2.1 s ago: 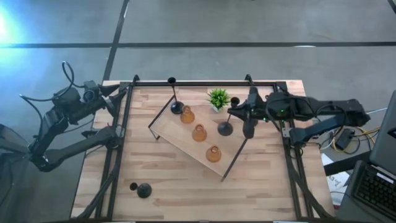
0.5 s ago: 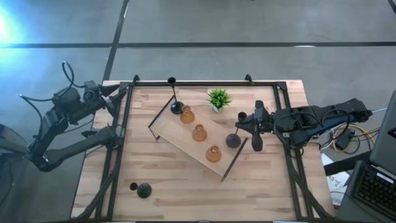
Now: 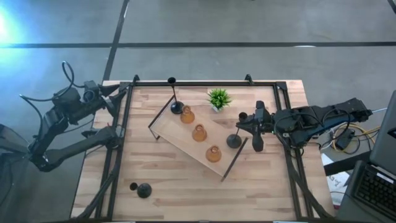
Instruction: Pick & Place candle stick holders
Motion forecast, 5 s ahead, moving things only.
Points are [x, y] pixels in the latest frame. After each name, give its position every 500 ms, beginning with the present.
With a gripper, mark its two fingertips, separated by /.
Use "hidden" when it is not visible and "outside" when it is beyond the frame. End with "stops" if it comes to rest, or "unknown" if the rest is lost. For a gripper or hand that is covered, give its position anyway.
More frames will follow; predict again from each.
robot's right gripper: [237, 125]/[237, 125] [236, 127]/[237, 126] [236, 129]/[237, 124] [237, 130]/[238, 122] [241, 130]/[243, 120] [253, 128]/[254, 119] [265, 124]/[269, 118] [259, 122]/[264, 120] [257, 118]/[263, 115] [252, 120]/[258, 117] [251, 116]/[256, 113]

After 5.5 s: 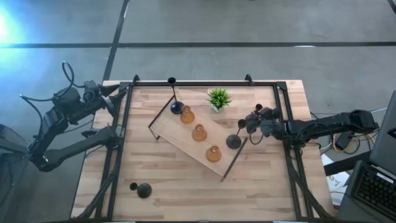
short black candlestick holder: [254, 115] [253, 107] [260, 95] [256, 104] [245, 106] [236, 109] [231, 115] [226, 121] [223, 125] [221, 127] [219, 128]
robot's right gripper: [251, 112]/[253, 111] [252, 103]/[252, 103] [258, 91]/[258, 91] [253, 102]/[253, 102] [242, 104]/[242, 104] [235, 107]/[235, 107] [230, 113]/[230, 113] [224, 118]/[224, 118] [222, 124]/[222, 123] [219, 126]/[219, 126] [217, 127]/[217, 126]

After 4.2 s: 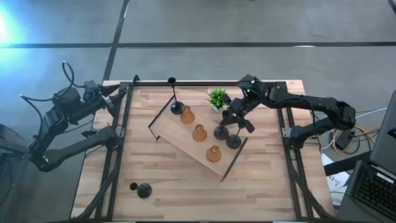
robot's right gripper: [220, 125]/[220, 125] [218, 126]/[218, 126] [216, 127]/[216, 127] [217, 126]/[215, 123] [222, 126]/[217, 120] [237, 113]/[234, 106] [270, 109]/[270, 108] [274, 111]/[274, 111] [268, 102]/[268, 102] [257, 105]/[257, 105] [254, 113]/[254, 113]

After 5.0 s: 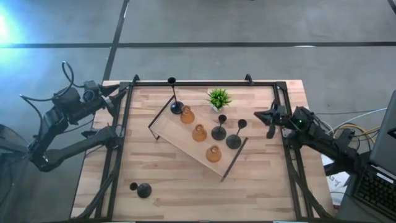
robot's left gripper: [123, 85]/[129, 92] [123, 85]/[129, 92] [123, 85]/[129, 92] [123, 85]/[129, 92] [123, 85]/[129, 92] [131, 100]/[133, 109] [126, 105]/[121, 117] [142, 110]/[138, 122] [140, 112]/[136, 122] [141, 112]/[138, 122] [146, 122]/[142, 132]
robot's right gripper: [254, 113]/[254, 113] [251, 119]/[251, 119] stops

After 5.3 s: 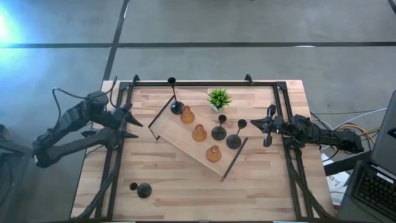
robot's left gripper: [145, 127]/[141, 137] [157, 138]/[151, 149] [158, 151]/[151, 160] [156, 157]/[148, 167] [151, 165]/[142, 173] [140, 174]/[132, 179] [145, 178]/[137, 183] [145, 185]/[136, 190] [144, 192]/[135, 196] [147, 194]/[138, 198] [142, 196]/[140, 197]

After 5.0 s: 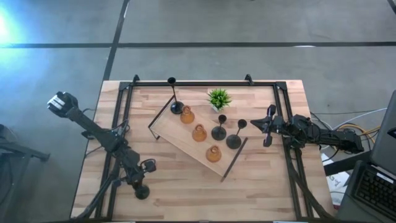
short black candlestick holder: [141, 191] [138, 192] [150, 185] [165, 153] [168, 126] [166, 119] stops
robot's left gripper: [142, 196]/[140, 197] [141, 197]/[141, 198] [153, 188]/[152, 188] [168, 149]/[168, 150] [170, 121]/[170, 122] [168, 113]/[168, 113] [168, 112]/[168, 112] [169, 113]/[170, 114] [170, 116]/[170, 118] [170, 114]/[170, 119] [167, 108]/[170, 118]

